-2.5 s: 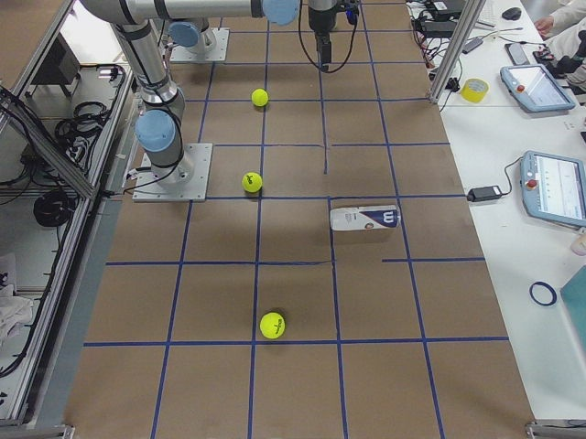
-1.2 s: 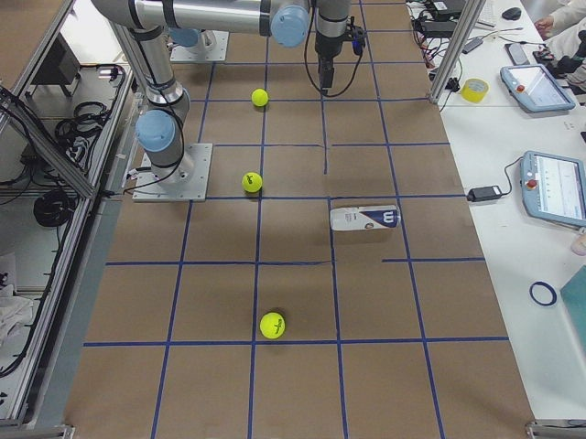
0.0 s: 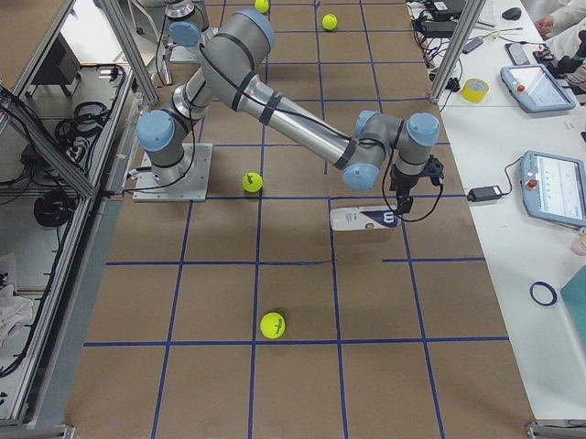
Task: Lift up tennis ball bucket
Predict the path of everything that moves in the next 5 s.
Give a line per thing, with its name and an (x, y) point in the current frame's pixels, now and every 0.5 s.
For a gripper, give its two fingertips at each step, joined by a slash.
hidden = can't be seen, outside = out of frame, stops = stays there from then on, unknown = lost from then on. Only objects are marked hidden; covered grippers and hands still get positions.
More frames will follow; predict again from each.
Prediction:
white and blue tennis ball can: (364, 218) (364, 218) (364, 218) (363, 217) (363, 200) (360, 161) (348, 114) (338, 104) (329, 96) (321, 89) (318, 87)
robot's right gripper: (393, 191)/(398, 214) (392, 204)/(398, 226) (389, 207)/(395, 228) (388, 209)/(394, 227) (390, 194)/(396, 212) (385, 148)/(394, 164) (363, 98)/(376, 109) (345, 78)/(361, 84) (330, 79)/(347, 80) (316, 74)/(332, 73) (310, 72)/(328, 71)

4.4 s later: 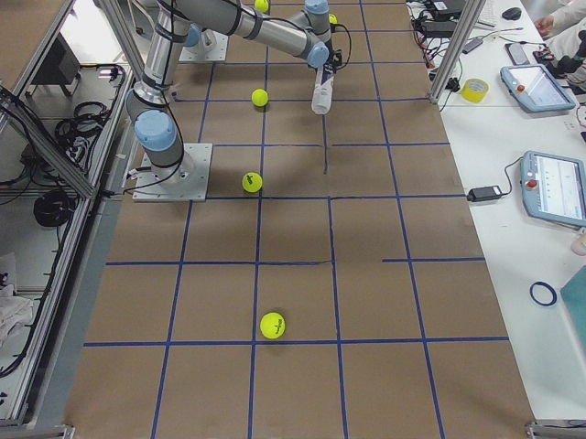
robot's right gripper: (318, 74)/(334, 74) (312, 72)/(328, 72) (311, 70)/(331, 69) (323, 66)/(344, 67) (336, 74)/(358, 82) (334, 77)/(352, 93) (317, 60)/(329, 78) (310, 50)/(319, 68) (310, 51)/(315, 69) stops

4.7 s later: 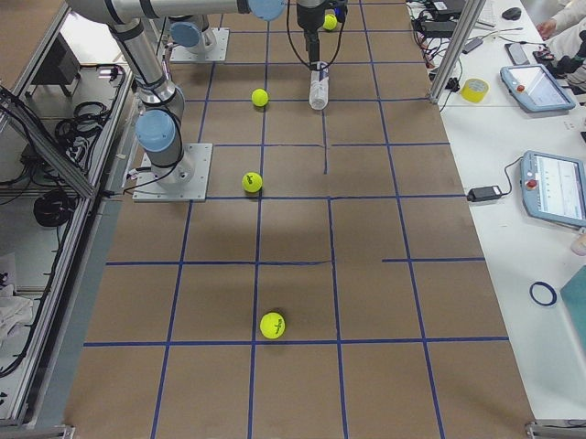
white and blue tennis ball can: (319, 86) (319, 86) (319, 86) (319, 86) (319, 86) (319, 86) (319, 86) (319, 86) (319, 85) (322, 81) (327, 71)
robot's left gripper: outside outside/(307, 2) (317, 23)/(317, 31) (319, 44)/(319, 48) (323, 50)/(322, 50) (326, 60)/(327, 57) (324, 67)/(326, 64) (322, 69)/(324, 67) (323, 69)/(325, 68) (326, 65)/(326, 64) (333, 52)/(333, 52)

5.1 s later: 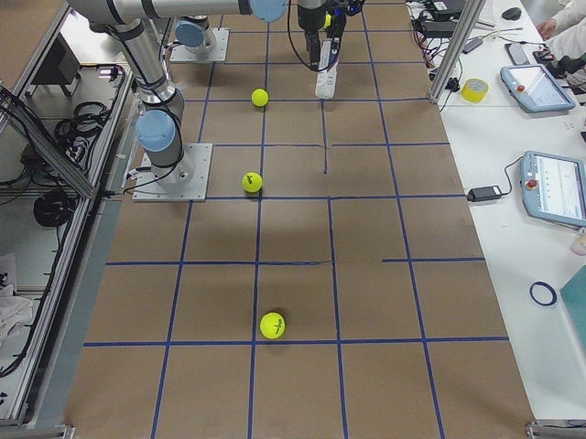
white and blue tennis ball can: (328, 69) (333, 57) (337, 44) (344, 36) (352, 33) (355, 32) (354, 34) (353, 42) (353, 48) stops
robot's left gripper: (334, 50)/(334, 50) (340, 38)/(341, 38) (342, 26)/(342, 27) (347, 18)/(348, 19) (355, 22)/(355, 23) (357, 20)/(357, 21) (355, 26)/(355, 27) (353, 34)/(353, 35) (351, 28)/(351, 40) (354, 13)/(354, 25) outside/(330, 5)

